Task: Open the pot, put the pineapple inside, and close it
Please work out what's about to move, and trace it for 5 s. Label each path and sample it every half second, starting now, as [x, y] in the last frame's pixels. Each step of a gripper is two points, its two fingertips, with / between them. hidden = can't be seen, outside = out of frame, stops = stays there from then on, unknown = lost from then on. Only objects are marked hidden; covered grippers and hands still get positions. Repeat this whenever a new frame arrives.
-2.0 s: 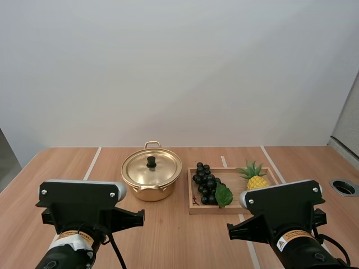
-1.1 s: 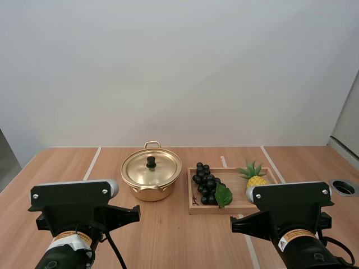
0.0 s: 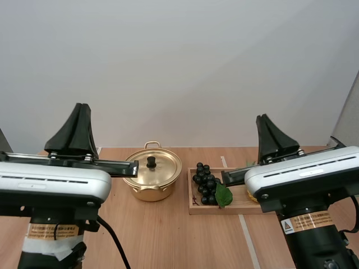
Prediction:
robot's left gripper: [82, 107]/[82, 107] outside outside outside [79, 39]/[79, 39] [111, 110]/[111, 110] [128, 125]/[128, 125] [128, 138]/[150, 145] [135, 152]/[156, 158] [147, 152]/[166, 160] [142, 154]/[161, 163]
robot's right gripper: [264, 116]/[264, 116] outside outside outside [301, 68]/[301, 68] [285, 96]/[285, 96] [279, 120]/[279, 120] [282, 120]/[282, 120] stops

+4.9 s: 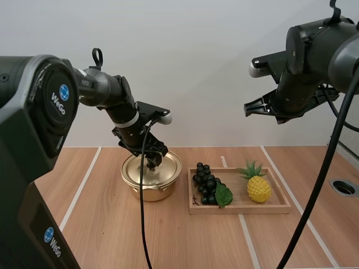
gold pot lid with black knob: [151, 168] [151, 168] [151, 160] [149, 126] [141, 82] [130, 56] [126, 52] [126, 54] stops
robot's left gripper: [142, 154]/[161, 163] [143, 160]/[162, 169] [151, 161]/[159, 165] [149, 117]/[157, 121] [139, 71]/[148, 77] [125, 41]/[136, 49] [122, 38]/[133, 46] [123, 42]/[133, 50] stops
robot's right gripper: [281, 117]/[281, 117] [281, 117]/[281, 117] [279, 115]/[279, 115] [283, 120]/[283, 120] [284, 124]/[287, 124] [272, 121]/[306, 114] [269, 130]/[303, 126] [250, 172]/[280, 170] [245, 185]/[272, 183] [246, 191]/[272, 188] [247, 196]/[273, 192]

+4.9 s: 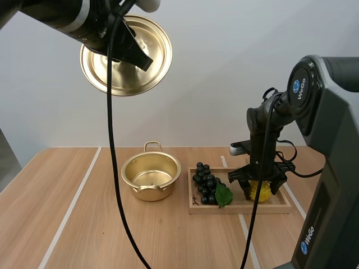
gold pot lid with black knob: [126, 55] [126, 57] [122, 29] hidden hidden hidden hidden hidden hidden hidden hidden
yellow toy pineapple: [257, 184] [259, 183] [261, 178] [262, 118] [196, 82] [149, 119] [149, 144] [153, 159] [154, 171] stops
robot's left gripper: [123, 43]/[133, 51] [123, 44]/[134, 52] [121, 31]/[132, 40] outside outside outside outside outside outside stops
robot's right gripper: [247, 197]/[273, 193] [248, 193]/[271, 189] [250, 192]/[272, 188] [253, 134]/[276, 130] [186, 79]/[209, 76] [140, 132]/[159, 124] [141, 158]/[158, 150] [146, 175]/[163, 166] [148, 185]/[164, 175] [147, 183]/[162, 174] [147, 191]/[163, 182]

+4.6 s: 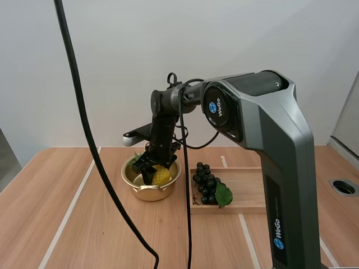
gold pot lid with black knob: hidden hidden hidden hidden hidden hidden hidden [102, 0] [118, 37] [137, 101] [142, 140]
robot's left gripper: outside outside outside outside outside outside outside outside [113, 20]/[127, 25] [135, 97]/[144, 100] [142, 134]/[150, 137]
robot's right gripper: [146, 183]/[162, 174] [147, 191]/[163, 182] [151, 192]/[168, 180] [150, 175]/[167, 164] [141, 119]/[161, 107] [189, 49]/[216, 34] [284, 20]/[325, 8] [284, 71]/[285, 71] [271, 101]/[271, 101] [267, 125]/[267, 125] [268, 126]/[268, 126]

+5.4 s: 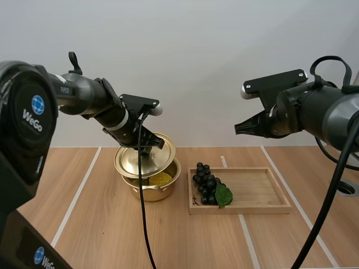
gold pot lid with black knob: [145, 156] [148, 163] [153, 165] [156, 168] [151, 165] stops
robot's left gripper: [144, 148]/[152, 150] [147, 155]/[154, 158] [148, 157]/[155, 160] [157, 160]/[164, 164] [153, 157]/[160, 161] [153, 161]/[160, 164] [147, 159]/[165, 167] [145, 153]/[164, 162] [141, 53]/[144, 55] outside outside
robot's right gripper: [268, 126]/[268, 126] [268, 126]/[268, 126] [268, 126]/[268, 126] [268, 126]/[268, 126] [268, 126]/[268, 126] [268, 126]/[268, 126] [268, 126]/[268, 126] [268, 126]/[268, 126] [270, 117]/[270, 117] [303, 41]/[303, 41] outside

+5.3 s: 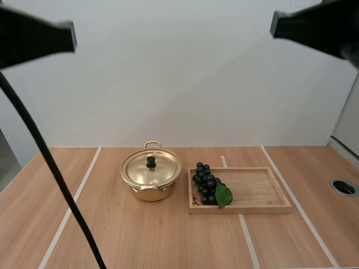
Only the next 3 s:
robot's left gripper: outside [63, 109]/[63, 109] [80, 160]/[80, 160] [85, 182]/[85, 182] [85, 198]/[85, 198] [83, 200]/[83, 200] [83, 200]/[83, 200]
robot's right gripper: outside [289, 102]/[289, 102] [280, 153]/[280, 153] [271, 184]/[272, 184] [271, 202]/[271, 202] stops

